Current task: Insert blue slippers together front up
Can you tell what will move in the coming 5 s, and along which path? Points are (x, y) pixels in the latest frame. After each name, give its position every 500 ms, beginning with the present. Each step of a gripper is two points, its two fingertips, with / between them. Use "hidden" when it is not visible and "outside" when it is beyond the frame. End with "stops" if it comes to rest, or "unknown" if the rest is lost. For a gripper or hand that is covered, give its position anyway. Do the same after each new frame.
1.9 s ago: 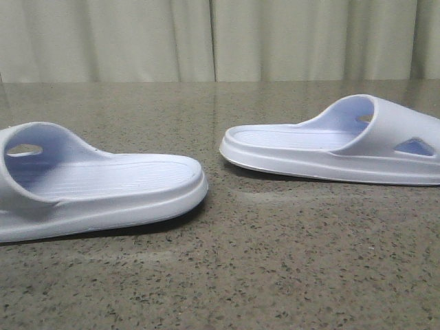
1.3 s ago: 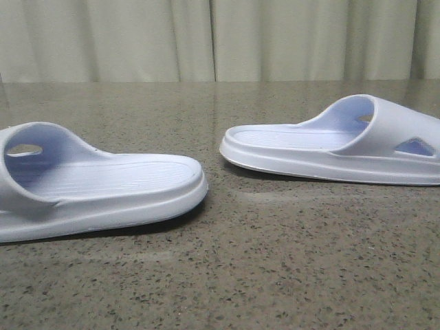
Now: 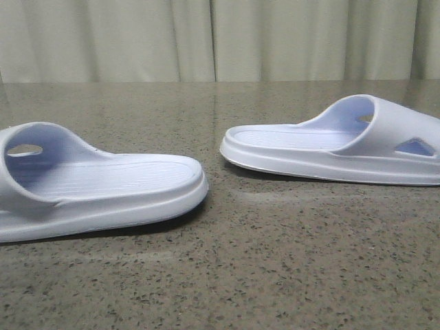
pale blue slipper: (88, 185) (88, 185) (91, 185) (90, 180) (101, 170) (114, 105) (127, 41) (124, 41) stops

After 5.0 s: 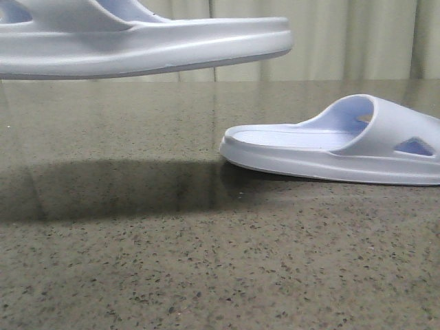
pale blue slipper: (124, 43) (124, 43) (124, 43) (124, 43) (122, 43) (118, 43) (120, 38) (107, 10) (122, 20) (133, 37) (128, 41)
pale blue slipper: (344, 145) (344, 145) (341, 145) (344, 135) hidden hidden hidden hidden hidden (188, 3) (230, 6)

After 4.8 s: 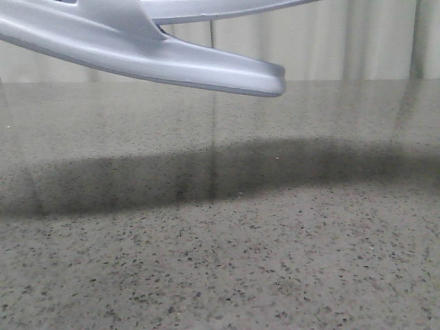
pale blue slipper: (127, 44) (130, 35) (121, 38) (111, 46) (117, 44) (134, 26) (138, 27) (136, 80) (159, 121) (170, 135) (168, 140)
pale blue slipper: (220, 6) (247, 6) (239, 9) (221, 13) (230, 11) hidden hidden (270, 48) (289, 89) (301, 104) (299, 113)
left gripper: outside outside outside outside outside outside outside (40, 63)/(36, 88) (58, 86)/(52, 110) (71, 103)/(63, 126) (71, 99)/(62, 131)

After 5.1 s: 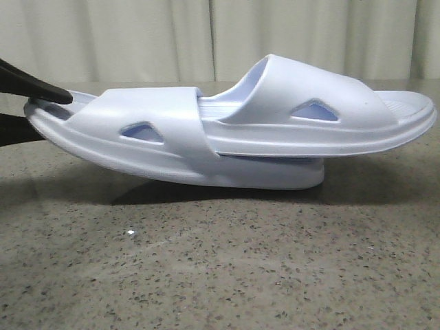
pale blue slipper: (167, 141) (165, 146) (166, 146) (168, 147) (172, 153) stops
pale blue slipper: (298, 115) (293, 116) (289, 117) (284, 117) (278, 111) (279, 112) stops
left gripper: (71, 98)/(62, 132) (70, 96)/(60, 140) (69, 86)/(58, 134) (60, 78)/(48, 128) (16, 75)/(0, 127) outside outside outside outside outside outside

